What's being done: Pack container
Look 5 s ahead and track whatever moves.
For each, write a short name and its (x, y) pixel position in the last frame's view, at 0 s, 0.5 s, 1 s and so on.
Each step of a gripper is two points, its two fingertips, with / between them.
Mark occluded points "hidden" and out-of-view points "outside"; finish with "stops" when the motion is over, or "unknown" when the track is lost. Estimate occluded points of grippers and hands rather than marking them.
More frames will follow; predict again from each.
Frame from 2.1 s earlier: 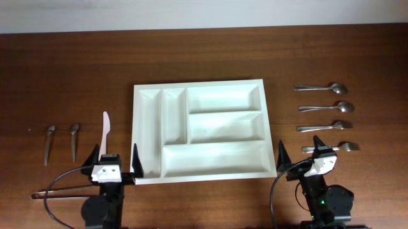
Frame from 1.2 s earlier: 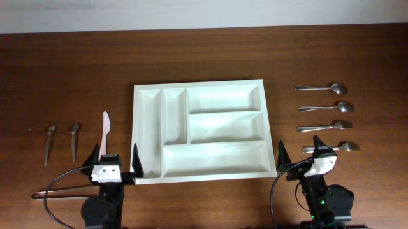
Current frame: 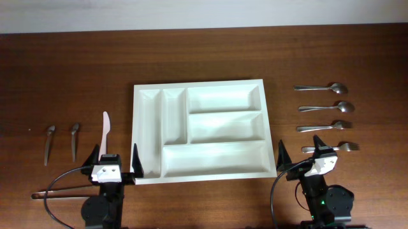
robot's right gripper: (281, 141)/(314, 136) (298, 139)/(332, 143) (311, 111)/(349, 121) (362, 146)/(375, 180) (346, 155)/(357, 184) (340, 146)/(349, 174) (339, 145)/(347, 172) (334, 140)/(344, 167) (330, 144)/(340, 170) (331, 141)/(341, 167) (331, 140)/(341, 166)

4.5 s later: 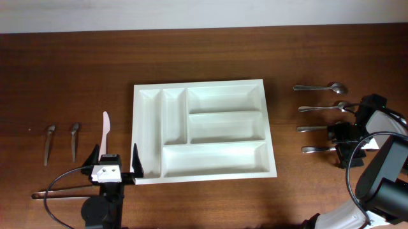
silver fork: (331, 148) (331, 148) (331, 148) (331, 148) (331, 148) (331, 148) (331, 149) (331, 149) (331, 142) (330, 121) (272, 88)
robot's right gripper: (331, 141)/(341, 167) (331, 140)/(341, 166) (333, 140)/(344, 166) (334, 137)/(343, 164) (333, 138)/(342, 165) (334, 143)/(340, 161) (335, 148)/(338, 156) (336, 151)/(337, 153) (336, 151)/(336, 152) (334, 115)/(334, 115) (269, 81)/(269, 82)

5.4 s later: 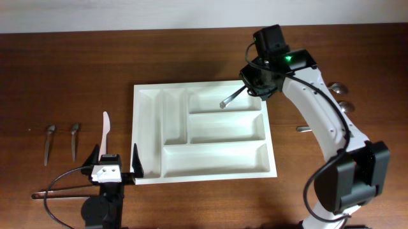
silver fork: (242, 90) (229, 101) (227, 108) stops
silver fork: (325, 127) hidden hidden (325, 127) (325, 127) (325, 127) (325, 127) (325, 127) (325, 127) (325, 128) (315, 113)
robot's right gripper: (247, 84)/(248, 85) (235, 97)/(235, 98) (232, 95)/(233, 98) (234, 68)/(243, 89) (312, 92)/(321, 119) (327, 112)/(339, 137) (323, 119)/(336, 144) (322, 115)/(335, 139) (323, 118)/(331, 136) (326, 128)/(326, 128) (332, 113)/(332, 114)

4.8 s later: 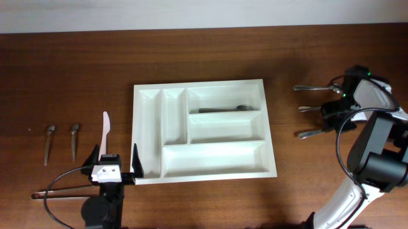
silver fork: (325, 130) (300, 88) (252, 96) (221, 101) stops
robot's right gripper: (327, 130)/(327, 130) (302, 87)/(302, 87) (240, 89)/(241, 91) (238, 80)/(246, 99) (308, 72)/(319, 99) (333, 84)/(345, 111) (326, 95)/(339, 119) (324, 96)/(337, 120) (322, 98)/(336, 121) (327, 105)/(331, 113) (328, 113)/(328, 113)

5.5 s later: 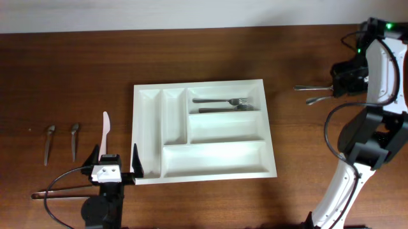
large silver spoon: (334, 96) (278, 112) (229, 128) (222, 133) stops
robot's right gripper: (335, 95)/(335, 95) (274, 90)/(274, 90) (242, 112)/(243, 114) (258, 81)/(271, 104) (320, 58)/(337, 82) (330, 52)/(342, 75) (327, 59)/(337, 83) (326, 67)/(336, 89) (325, 72)/(335, 94) (322, 80)/(332, 101) (323, 81)/(332, 102)

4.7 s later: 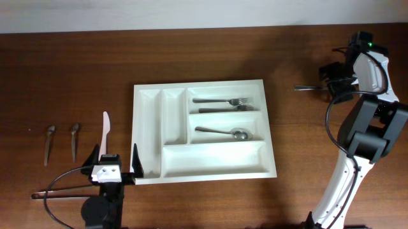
large silver spoon: (321, 88) (321, 88) (321, 88) (321, 88) (321, 88) (321, 90) (321, 90) (321, 88) (321, 77) (286, 75) (280, 91)
robot's right gripper: (322, 80)/(331, 101) (324, 82)/(332, 103) (325, 84)/(333, 106) (326, 87)/(333, 109) (326, 90)/(333, 111) (327, 88)/(329, 99) (326, 91)/(327, 95) (324, 91)/(324, 92) (327, 75)/(327, 75) (292, 75)/(292, 75) (275, 80)/(275, 80)

